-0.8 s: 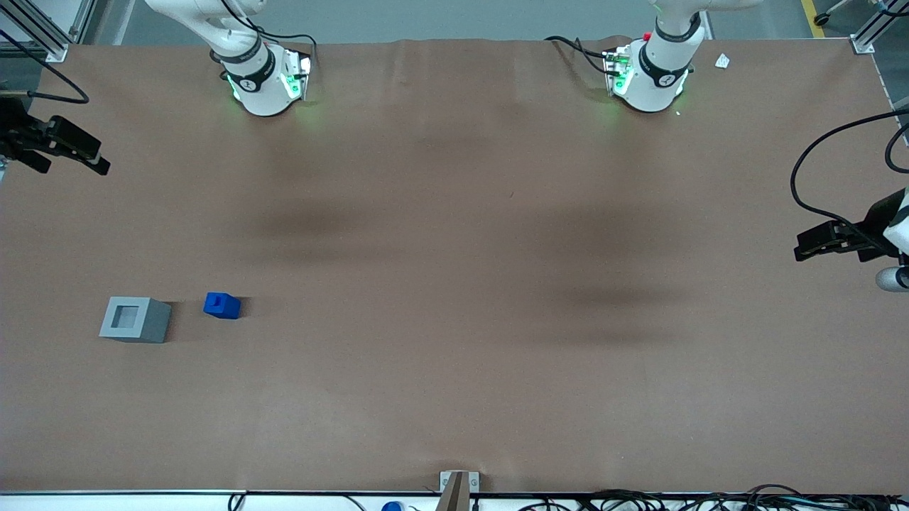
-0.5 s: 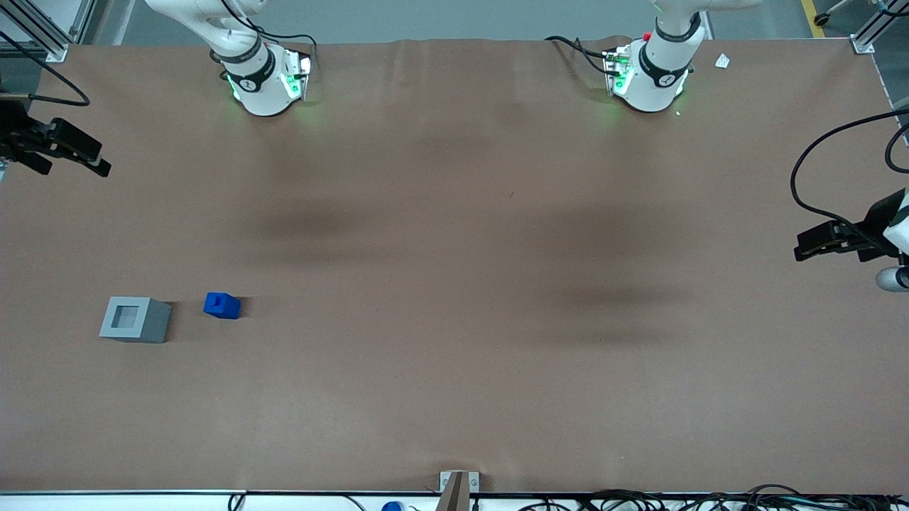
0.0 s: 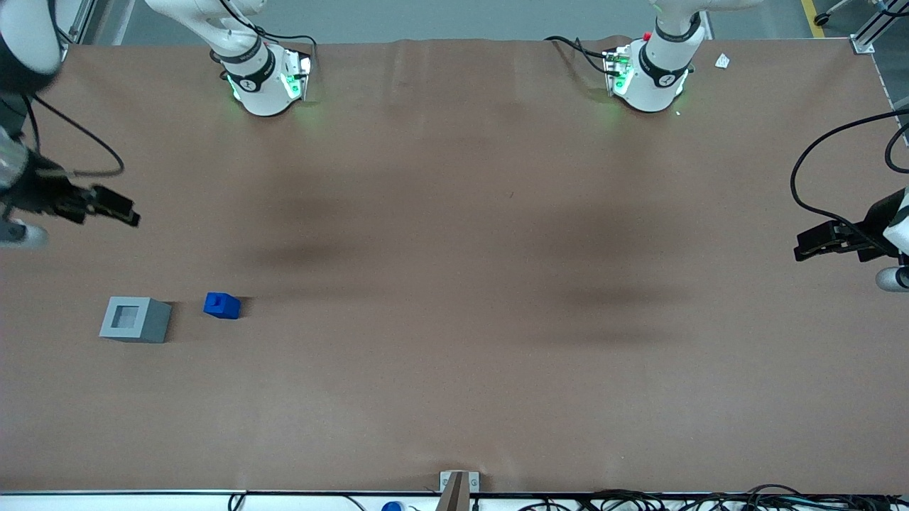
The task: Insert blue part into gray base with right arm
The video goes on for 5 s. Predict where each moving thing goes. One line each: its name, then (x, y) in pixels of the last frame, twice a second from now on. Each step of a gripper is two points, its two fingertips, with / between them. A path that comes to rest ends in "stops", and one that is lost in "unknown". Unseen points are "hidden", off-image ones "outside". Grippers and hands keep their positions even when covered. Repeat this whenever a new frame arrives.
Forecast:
blue part: (222, 305) (222, 305) (222, 305) (222, 305) (221, 305) (216, 303) (192, 297) (143, 294) (102, 293) (111, 302) (115, 307)
gripper: (90, 222)/(138, 224) (149, 276)/(189, 279) (183, 296)/(216, 298) (195, 302)/(224, 303) (199, 305)/(228, 307) (205, 306)/(224, 307) (166, 294)/(188, 296) (98, 290)/(121, 293) (80, 293)/(103, 295) (92, 303)/(114, 303) (92, 309)/(114, 309)

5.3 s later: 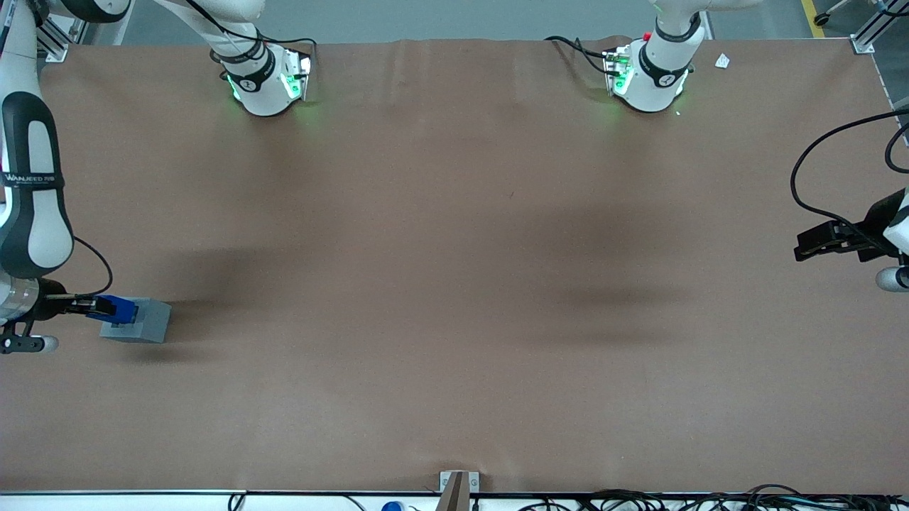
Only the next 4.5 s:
gripper: (92, 310)/(114, 311) (92, 312)/(114, 312) (91, 314)/(113, 314) (94, 315)/(115, 316) (95, 315)/(116, 316) (96, 315)/(117, 315) (86, 315)/(125, 315) (57, 307)/(102, 307) (41, 240)/(95, 240) (32, 173)/(90, 172)

